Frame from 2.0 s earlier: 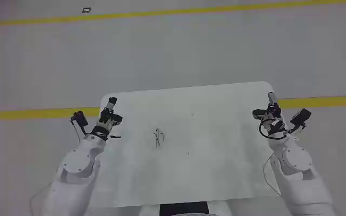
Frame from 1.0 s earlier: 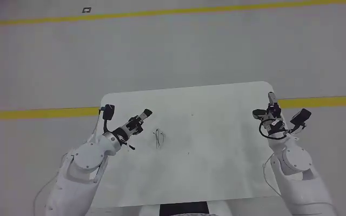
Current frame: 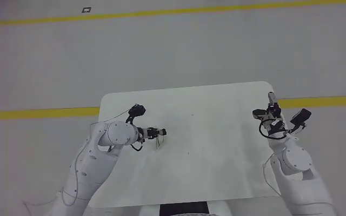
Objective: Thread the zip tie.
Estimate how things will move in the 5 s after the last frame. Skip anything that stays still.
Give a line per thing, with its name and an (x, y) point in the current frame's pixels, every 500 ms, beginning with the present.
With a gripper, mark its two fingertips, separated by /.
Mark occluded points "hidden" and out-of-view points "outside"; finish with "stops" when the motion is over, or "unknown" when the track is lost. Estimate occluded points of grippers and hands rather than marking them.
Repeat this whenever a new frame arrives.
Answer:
robot's left gripper: (141, 135)/(166, 132) (142, 132)/(167, 131) (141, 128)/(169, 133) (141, 128)/(168, 132) (143, 128)/(170, 134) (141, 128)/(168, 132) (141, 130)/(169, 135) (148, 131)/(162, 134) (154, 135)/(159, 136) (155, 137)/(159, 137) (156, 137)/(161, 138)

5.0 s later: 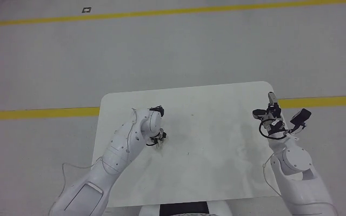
black zip tie: (159, 138) (159, 138) (159, 138) (159, 138) (159, 138) (161, 139) (163, 141) (164, 142) (164, 142) (164, 143) (160, 147)
robot's left gripper: (156, 137)/(161, 138) (158, 138)/(160, 138) (158, 136)/(159, 136) (159, 137)/(159, 137) (158, 137)/(158, 137) (158, 134)/(159, 135) (163, 141)/(164, 141) (164, 142)/(164, 142) (164, 142)/(164, 142) (164, 142)/(164, 142) (158, 146)/(158, 146)

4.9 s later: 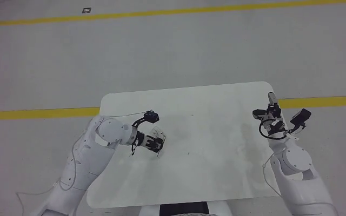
black zip tie: (162, 146) (156, 151) (157, 145) (156, 140) (156, 140) (156, 140) (156, 140) (156, 140) (156, 141) (156, 144) (157, 146)
robot's left gripper: (161, 146)/(162, 146) (156, 152)/(156, 152) (156, 144)/(156, 144) (156, 141)/(156, 141) (156, 141)/(156, 141) (156, 141)/(156, 141) (156, 141)/(156, 141) (156, 141)/(156, 141) (156, 141)/(156, 141) (157, 143)/(157, 143) (157, 148)/(157, 148)
robot's right gripper: (272, 92)/(257, 111) (272, 91)/(257, 111) (272, 92)/(257, 111) (272, 92)/(257, 111) (227, 99)/(229, 116) (210, 103)/(220, 116) (196, 106)/(209, 117) (178, 117)/(187, 130) (169, 119)/(174, 133) (168, 123)/(171, 139) (165, 130)/(169, 145)

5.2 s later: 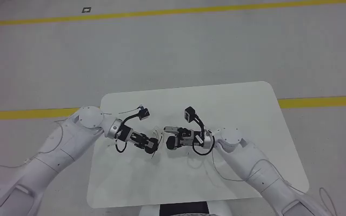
black zip tie: (157, 147) (157, 147) (157, 147) (157, 147) (157, 147) (157, 147) (157, 147) (157, 147) (159, 144) (162, 138) (165, 130)
robot's left gripper: (157, 148)/(157, 148) (157, 148)/(157, 148) (157, 148)/(157, 148) (157, 148)/(157, 148) (157, 148)/(157, 148) (157, 148)/(157, 148) (157, 148)/(157, 148) (157, 148)/(157, 148) (155, 148)/(159, 147) (150, 146)/(157, 146) (158, 137)/(161, 130)
robot's right gripper: (165, 128)/(167, 144) (164, 129)/(166, 145) (164, 129)/(165, 145) (162, 131)/(162, 143) (160, 134)/(160, 139) (160, 136)/(160, 138) (159, 137)/(159, 140) (160, 139)/(160, 139) (162, 135)/(162, 135) (164, 132)/(164, 132) (173, 121)/(173, 121)

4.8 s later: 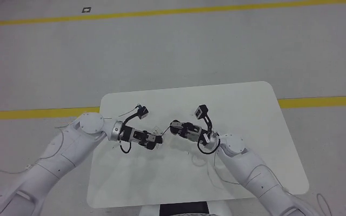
black zip tie: (164, 132) (167, 127) (167, 125) (166, 125) (165, 127) (163, 129) (163, 129) (164, 128) (164, 128) (162, 128) (159, 129)
robot's left gripper: (154, 143)/(161, 140) (158, 137)/(161, 129) (163, 136)/(163, 124) (164, 135)/(163, 122) (165, 134)/(162, 120) (166, 135)/(164, 121) (165, 135)/(165, 121) (168, 130)/(168, 124) (169, 129)/(170, 126) (169, 128)/(169, 128) (162, 129)/(162, 129)
robot's right gripper: (170, 124)/(170, 124) (174, 120)/(174, 120) (174, 119)/(174, 119) (174, 120)/(174, 120) (174, 123)/(174, 123) (171, 124)/(171, 124) (171, 124)/(171, 125) (172, 125)/(172, 125) (173, 125)/(173, 125) (171, 125)/(171, 125) (176, 122)/(172, 137)

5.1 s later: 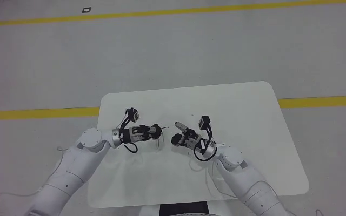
black zip tie: (157, 130) (156, 138) (154, 147) stops
robot's left gripper: (161, 130)/(161, 130) (158, 137)/(158, 137) (156, 148)/(156, 148) (157, 150)/(157, 150) (157, 150)/(157, 150) (157, 150)/(157, 150) (157, 150)/(157, 150) (157, 150)/(157, 150) (154, 156)/(154, 142) (156, 157)/(155, 141) (157, 157)/(156, 141)
robot's right gripper: (176, 122)/(172, 138) (179, 125)/(173, 145) (175, 135)/(170, 156) (178, 134)/(169, 156) (175, 136)/(167, 156) (166, 146)/(164, 150) (164, 147)/(164, 148) (164, 147)/(164, 148) (165, 144)/(165, 145) stops

